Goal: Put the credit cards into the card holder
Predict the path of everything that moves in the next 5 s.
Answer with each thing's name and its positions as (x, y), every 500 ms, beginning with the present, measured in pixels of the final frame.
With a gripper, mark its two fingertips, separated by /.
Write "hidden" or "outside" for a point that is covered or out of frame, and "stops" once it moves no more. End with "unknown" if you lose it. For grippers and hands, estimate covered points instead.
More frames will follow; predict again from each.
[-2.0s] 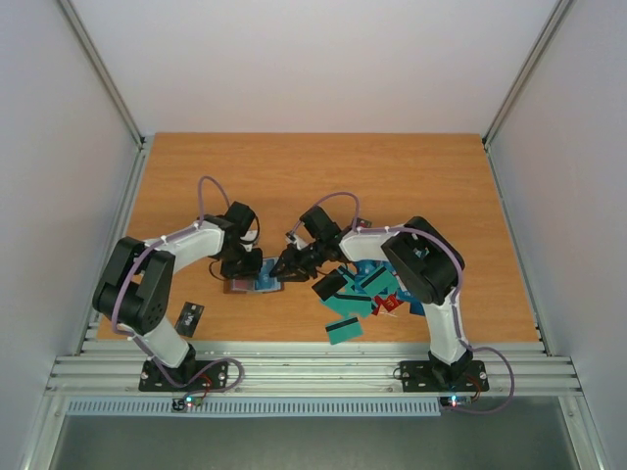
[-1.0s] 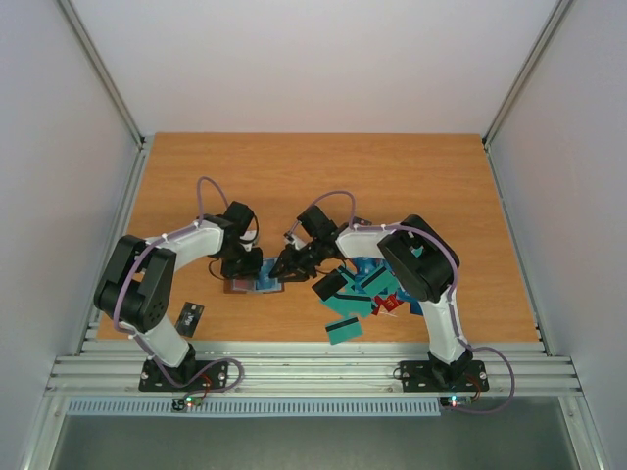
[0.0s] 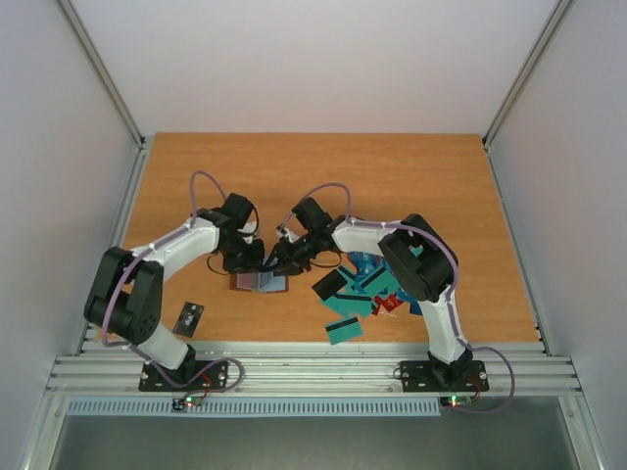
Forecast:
robot's left gripper: (263, 270)/(265, 270) (242, 257)/(246, 256) (229, 260)/(234, 259) (229, 265)/(235, 264) (248, 274)/(256, 273) (300, 294)/(308, 295) (332, 312)/(339, 314) (336, 320)/(342, 322) (339, 325)/(346, 326) (341, 326)/(347, 328) (340, 330)/(345, 331)
robot's right gripper: (264, 273)/(270, 274) (259, 271)/(265, 271) (243, 270)/(249, 270) (240, 265)/(246, 265) (276, 255)/(284, 252) (333, 298)/(352, 301) (346, 322)/(367, 330) (337, 324)/(354, 334) (345, 337)/(364, 345) (339, 340)/(353, 346) (343, 342)/(350, 345)

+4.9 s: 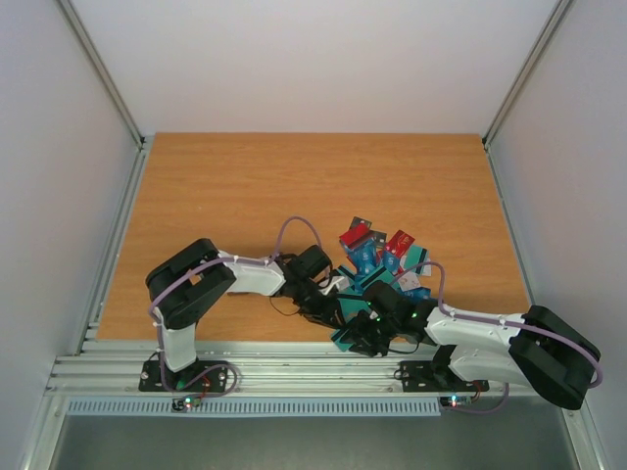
teal card with black stripe: (348, 335) (346, 331) (344, 315) (322, 279) (292, 257) (278, 262) (269, 268) (270, 274) stops
robot's left gripper: (340, 329)/(346, 330) (339, 336)/(345, 336) (334, 334)/(340, 335) (300, 286)/(308, 286) (235, 262)/(244, 258) (227, 267)/(235, 262) (228, 275)/(235, 272) stops
robot's right gripper: (342, 342)/(350, 346) (344, 339)/(348, 341) (343, 328)/(343, 328) (329, 281)/(329, 281) (283, 258)/(283, 258) (269, 268)/(269, 268) (271, 276)/(271, 276) (271, 282)/(271, 282) stops

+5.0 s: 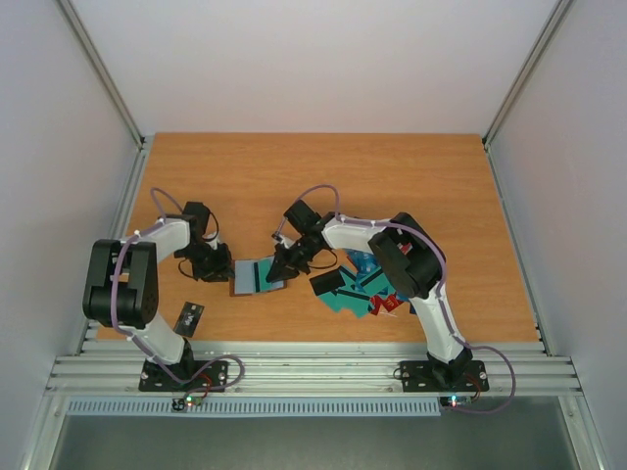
robot's right gripper: (268, 281)/(268, 281) (265, 279)/(265, 279) (262, 279)/(262, 279) (259, 282)/(265, 281) (262, 278)/(272, 276) (260, 273)/(271, 268) (262, 280)/(273, 275) (264, 280)/(275, 274) (261, 280)/(272, 273) (255, 281)/(267, 274) (251, 284)/(263, 277)

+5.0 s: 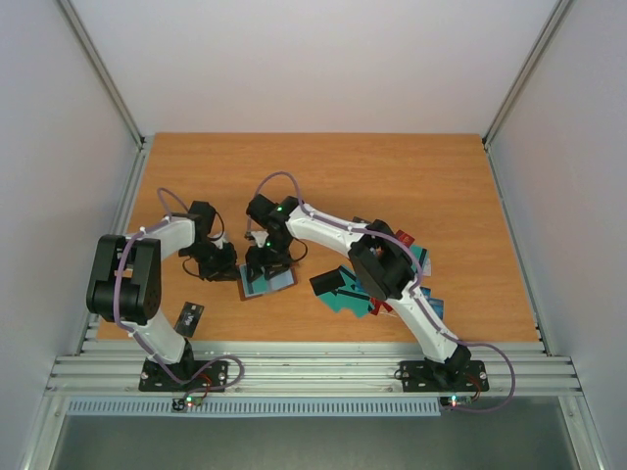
robot's left gripper: (239, 278)/(243, 276) (238, 277)/(242, 275) (223, 262)/(231, 259) (275, 247)/(283, 246) (347, 254)/(355, 255) (368, 271)/(374, 273) (368, 275)/(372, 276) (365, 283)/(368, 284) stops
robot's right gripper: (251, 284)/(263, 277) (251, 285)/(263, 278) (269, 271)/(282, 262) (338, 259)/(355, 257) (376, 269)/(393, 274) (382, 268)/(396, 275) (385, 267)/(400, 276) (384, 267)/(398, 275) (382, 268)/(395, 276) (379, 269)/(387, 274) (378, 267)/(380, 269)

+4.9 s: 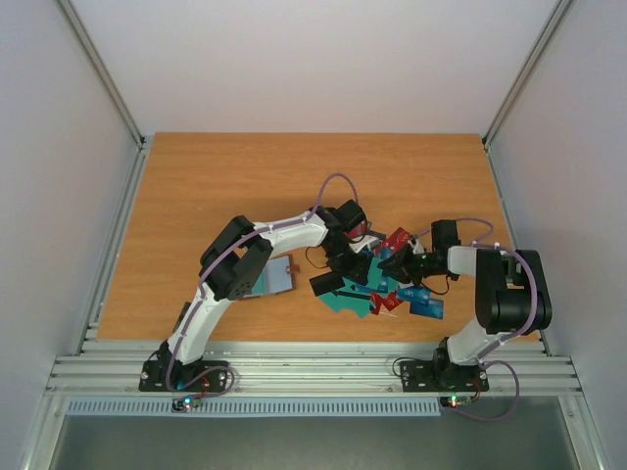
teal card with black stripe: (374, 272) (371, 270) (369, 264) (366, 259) (361, 250) (347, 231) (334, 212) (321, 210) (289, 230) (259, 256) (253, 268)
robot's left gripper: (364, 284)/(368, 285) (364, 284)/(368, 286) (359, 285)/(364, 287) (342, 259)/(349, 259) (336, 241)/(347, 238) (329, 212)/(336, 207) (325, 213)/(328, 210) (316, 211)/(318, 209) (310, 214)/(310, 214) (258, 264)/(258, 264) (251, 272)/(251, 272)
robot's right gripper: (378, 267)/(381, 270) (376, 265)/(377, 266) (375, 264)/(375, 264) (373, 262)/(373, 262) (374, 244)/(374, 244) (359, 209)/(359, 209) (344, 203)/(344, 203) (336, 204)/(336, 204) (331, 205)/(331, 207) (299, 247)/(304, 246) (280, 278)/(285, 276)

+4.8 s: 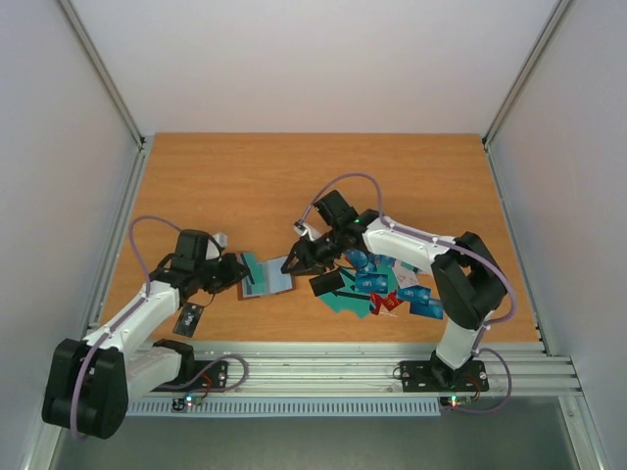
brown card holder with clear sleeves: (265, 278) (270, 276) (274, 274) (277, 274) (282, 275) (284, 274) stops
teal card with black stripe: (255, 279) (260, 278) (263, 277) (266, 277) (271, 277) (275, 275) stops
teal card with black stripe: (251, 268) (257, 266) (261, 266) (264, 269) (272, 268) (275, 267) (277, 265) (279, 268) (284, 268) (285, 269) (288, 272)
robot's left gripper: (250, 271)/(250, 271) (258, 270)/(258, 270) (260, 265)/(260, 265) (263, 272)/(263, 272) (270, 272)/(270, 272) (274, 270)/(274, 270) (278, 266)/(278, 266) (277, 270)/(277, 270) (281, 272)/(281, 272) stops
robot's right gripper: (284, 274)/(290, 273) (280, 286)/(286, 284) (287, 275)/(293, 275) (293, 278)/(299, 278) (297, 279)/(302, 280) (303, 278)/(307, 279) (307, 267)/(312, 268) (311, 274)/(313, 274) stops

